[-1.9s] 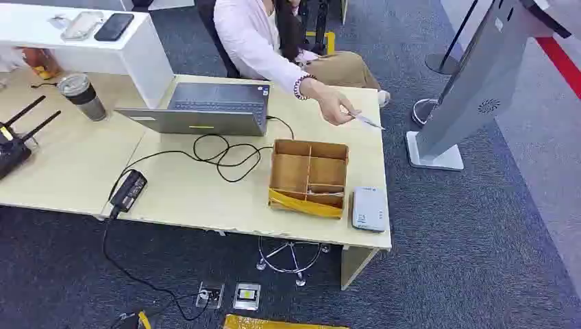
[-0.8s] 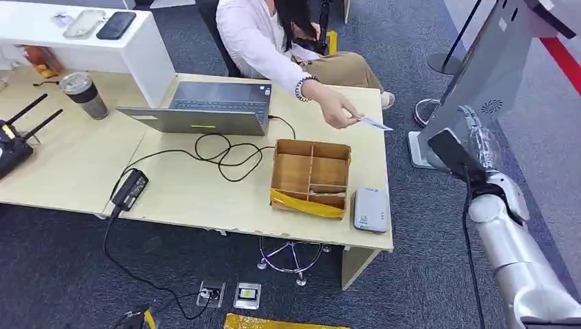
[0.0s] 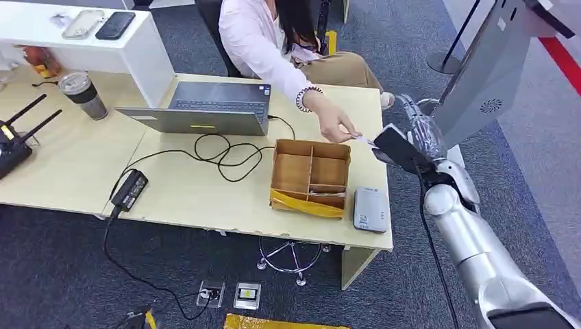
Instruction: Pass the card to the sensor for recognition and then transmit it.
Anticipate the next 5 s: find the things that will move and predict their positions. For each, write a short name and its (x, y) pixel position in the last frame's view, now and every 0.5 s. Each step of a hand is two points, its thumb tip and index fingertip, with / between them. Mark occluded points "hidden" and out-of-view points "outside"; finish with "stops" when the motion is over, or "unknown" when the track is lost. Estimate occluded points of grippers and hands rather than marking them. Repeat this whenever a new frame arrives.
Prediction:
white ID card: (369, 142) (356, 127) (360, 134) (360, 141) (380, 150) (387, 162) (393, 173) (395, 191) (395, 203) (393, 197) (389, 195)
robot hand: (375, 149)/(399, 95) (377, 133)/(379, 118) (368, 135)/(369, 125) (365, 139)/(365, 129) (385, 149)/(384, 139) (391, 160)/(390, 151) (397, 171)/(396, 163) (402, 187)/(400, 180) (400, 201)/(399, 194) (396, 197)/(395, 189) (393, 195)/(391, 187)
human hand on the left: (357, 134)/(353, 138) (359, 125)/(357, 130) (354, 127)/(360, 134) (325, 42)/(331, 46) (267, 12)/(273, 11) (259, 9)/(265, 7) (250, 6)/(258, 3) stops
human hand on the right: (310, 42)/(315, 48) (310, 42)/(316, 48) (311, 42)/(317, 48) outside (271, 16)/(266, 22) (269, 11)/(261, 18) (266, 6)/(256, 14) stops

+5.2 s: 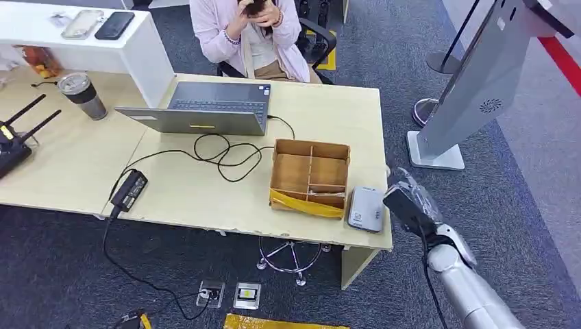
white ID card: (388, 197) (368, 214) (371, 206) (376, 178) (371, 146) (355, 111) (350, 117) (330, 112) (311, 107) stops
robot hand: (391, 198)/(389, 190) (371, 214)/(369, 207) (376, 206)/(373, 198) (380, 179)/(377, 171) (375, 147)/(373, 137) (361, 113)/(361, 102) (362, 121)/(365, 107) (367, 135)/(375, 104) (371, 148)/(386, 100) (374, 163)/(387, 108) (376, 177)/(387, 120)
human hand on the left: (248, 5)/(254, 1) (248, 5)/(254, 1) (248, 5)/(254, 1) (253, 11)/(261, 8) (269, 32)/(277, 32) (316, 86)/(317, 102) (339, 111)/(349, 132) (307, 91)/(313, 106) (275, 71)/(278, 81) (253, 73)/(251, 83) (234, 80)/(227, 92)
human hand on the right: (267, 5)/(257, 13) (267, 5)/(257, 13) (267, 5)/(256, 12) (267, 9)/(255, 18) (271, 23)/(260, 34) (286, 58)/(288, 68) (295, 69)/(299, 79) (290, 69)/(292, 78) (284, 68)/(285, 77) stops

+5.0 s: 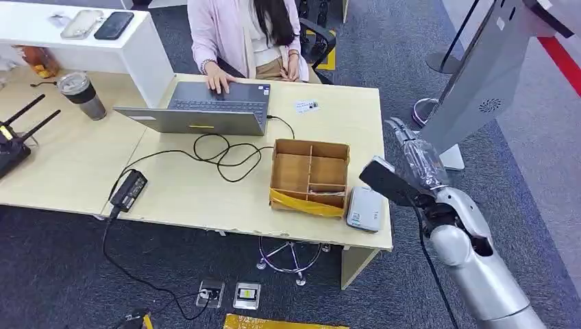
robot hand: (376, 177)/(387, 120) (358, 202)/(373, 143) (332, 216)/(347, 159) (319, 216)/(329, 160) (312, 214)/(317, 160) (312, 212)/(315, 158) (313, 209)/(313, 156) (328, 208)/(330, 158) (334, 210)/(340, 162) (329, 213)/(334, 164) (324, 215)/(329, 166)
human hand on the left: (234, 80)/(227, 92) (233, 80)/(225, 92) (234, 81)/(226, 92) (234, 80)/(225, 92) (234, 80)/(225, 92) (234, 81)/(226, 92) (235, 81)/(227, 92) (236, 81)/(228, 91) (237, 80)/(229, 89) (242, 63)/(239, 70) (247, 47)/(249, 50)
human hand on the right: (284, 70)/(287, 79) (284, 70)/(287, 79) (284, 70)/(287, 79) (284, 70)/(287, 79) (284, 70)/(287, 79) (284, 70)/(287, 79) (284, 70)/(287, 79) (284, 70)/(287, 79) (284, 70)/(287, 79) (283, 51)/(282, 59) (282, 33)/(278, 38)

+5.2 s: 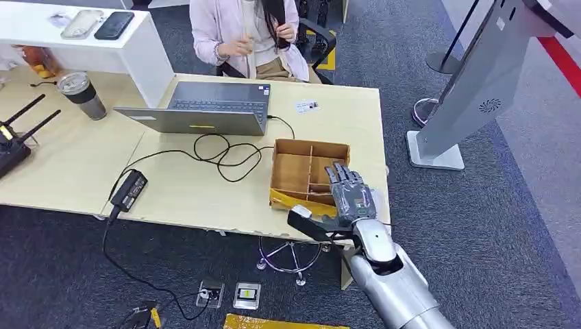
yellow printed card: (327, 192) (327, 192) (327, 192) (327, 192) (327, 194) (328, 195) (336, 178) (356, 103) (342, 95) (331, 111) (324, 121)
robot hand: (322, 216)/(327, 167) (322, 216)/(326, 168) (321, 216)/(325, 169) (321, 215)/(324, 170) (323, 207)/(322, 184) (324, 201)/(321, 192) (330, 183)/(327, 173) (352, 108)/(350, 95) (339, 101)/(336, 88) (329, 117)/(326, 103) (324, 126)/(320, 113)
human hand on the left: (249, 40)/(253, 43) (254, 27)/(260, 26) (260, 14)/(266, 10) (261, 9)/(267, 3) (262, 8)/(269, 2) (258, 7)/(265, 1) (253, 4)/(257, 1) (258, 4)/(264, 1) (267, 10)/(274, 12) (308, 61)/(304, 75) (323, 106)/(322, 123)
human hand on the right: (281, 25)/(276, 30) (282, 20)/(277, 26) (283, 14)/(278, 22) (282, 13)/(274, 21) (279, 12)/(270, 20) (279, 11)/(271, 18) (280, 11)/(273, 18) (280, 11)/(274, 19) (285, 14)/(279, 22) (294, 10)/(289, 15) (304, 8)/(299, 11)

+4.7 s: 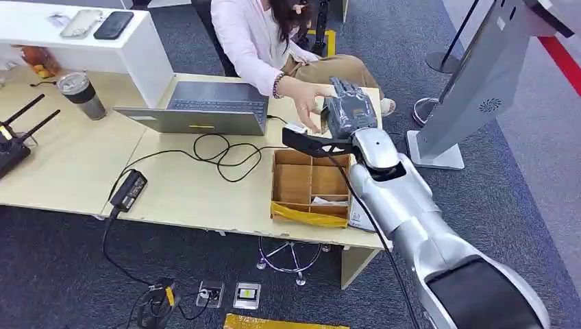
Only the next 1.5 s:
yellow printed card: (330, 117) (320, 123) (310, 113) (308, 112)
robot hand: (328, 123)/(324, 109) (322, 128)/(318, 116) (320, 137)/(312, 92) (320, 137)/(312, 91)
human hand on the left: (330, 93)/(321, 112) (318, 115)/(322, 131) (313, 105)/(317, 117) (273, 72)/(270, 81)
human hand on the right: (299, 5)/(294, 9) (308, 10)/(302, 13) (301, 8)/(296, 11) (291, 15)/(287, 23)

